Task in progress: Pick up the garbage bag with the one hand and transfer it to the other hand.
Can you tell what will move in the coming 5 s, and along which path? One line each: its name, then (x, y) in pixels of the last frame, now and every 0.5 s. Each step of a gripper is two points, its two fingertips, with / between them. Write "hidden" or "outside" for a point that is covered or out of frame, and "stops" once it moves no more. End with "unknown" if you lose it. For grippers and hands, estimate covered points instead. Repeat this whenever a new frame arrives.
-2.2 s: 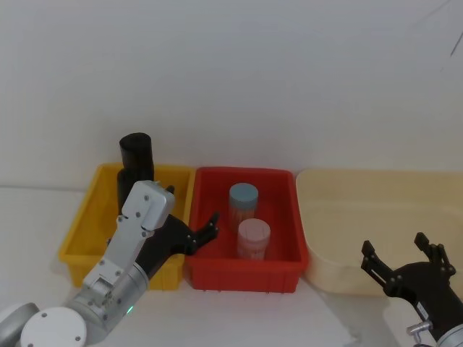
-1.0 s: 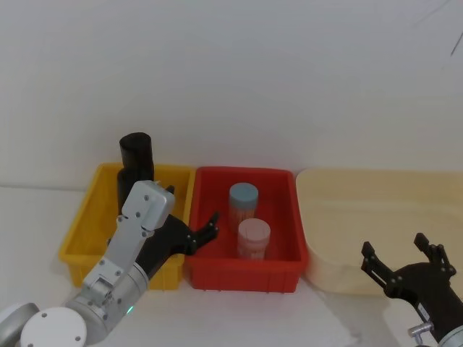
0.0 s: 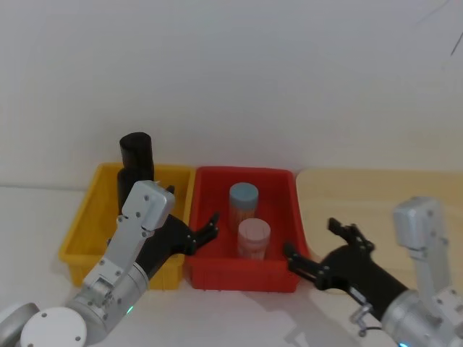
pink-lidded toothpick jar: (253, 242) (253, 242) (253, 242) (253, 242) (253, 242) (253, 238) (263, 218) (304, 183) (356, 189) (391, 236) (388, 233)
robot's right gripper: (282, 246)/(324, 222) (246, 241)/(285, 214) (232, 241)/(268, 212) (227, 242)/(262, 213) (229, 239)/(258, 214) (232, 236)/(254, 217) (239, 212)/(263, 194) (285, 158)/(313, 142) (337, 169)/(366, 155) (348, 201)/(389, 181) (353, 209)/(394, 189)

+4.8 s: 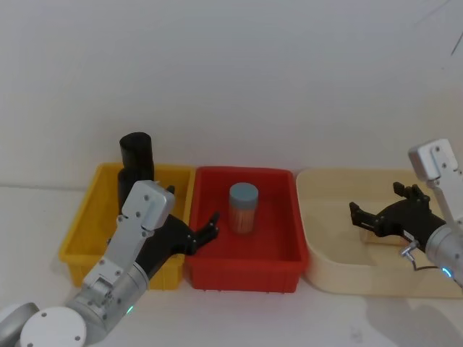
black garbage bag roll: (132, 212) (132, 212) (132, 212) (132, 212) (132, 212) (130, 211) (128, 208) (135, 170) (166, 144) (201, 134) (235, 131)
robot's left gripper: (176, 184)/(219, 211) (178, 194)/(220, 222) (147, 207)/(191, 231) (105, 200)/(152, 220) (105, 186)/(149, 206) (120, 180)/(153, 197) (130, 181)/(149, 191) (136, 141)/(153, 149) (166, 105)/(182, 113) (223, 107)/(237, 116) (267, 102)/(280, 110)

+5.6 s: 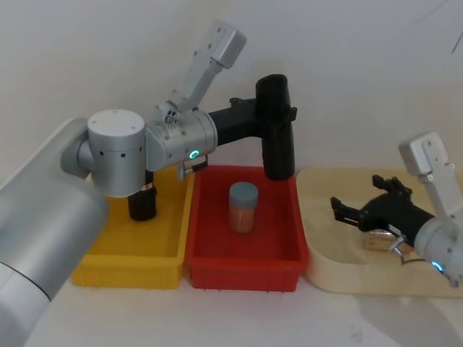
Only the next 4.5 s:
pink-lidded toothpick jar: (389, 236) (389, 236) (389, 236) (389, 236) (389, 236) (389, 236) (389, 236) (389, 236) (406, 244) (413, 251)
black garbage bag roll: (276, 127) (278, 126) (279, 125) (279, 124) (279, 122) (295, 126) (314, 132) (344, 157) (341, 202) (341, 221)
robot's left gripper: (284, 98)/(297, 107) (288, 98)/(301, 106) (289, 98)/(302, 106) (289, 97)/(302, 106) (287, 96)/(306, 108) (279, 91)/(313, 113) stops
robot's right gripper: (332, 201)/(370, 178) (292, 177)/(329, 152) (272, 165)/(307, 142) (255, 150)/(289, 130) (254, 141)/(275, 129) (259, 143)/(280, 131) (288, 152)/(309, 141) (329, 182)/(350, 170) (341, 204)/(370, 186) (344, 211)/(378, 189)

